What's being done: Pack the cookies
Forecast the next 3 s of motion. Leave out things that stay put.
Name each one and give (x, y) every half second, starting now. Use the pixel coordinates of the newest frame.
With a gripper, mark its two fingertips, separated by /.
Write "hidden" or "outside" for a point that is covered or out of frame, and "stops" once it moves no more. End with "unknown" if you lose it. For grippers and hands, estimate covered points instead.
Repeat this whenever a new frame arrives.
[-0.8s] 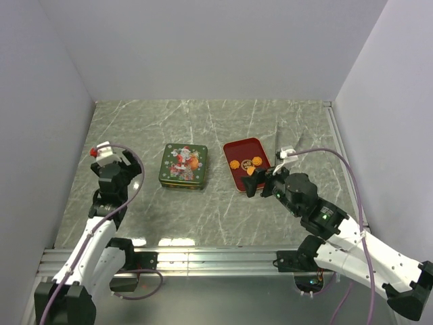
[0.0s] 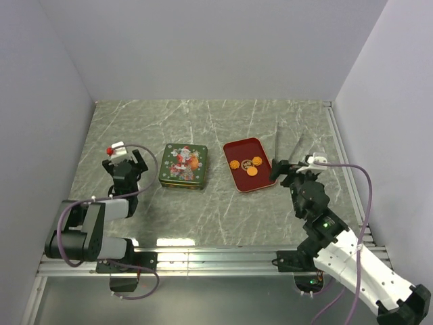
robot's right gripper: (273, 159)/(297, 162) (278, 154)/(301, 160) (285, 156)/(308, 161) (291, 166)/(313, 171) (289, 155)/(310, 159) (285, 155)/(306, 158) (284, 155)/(305, 158)

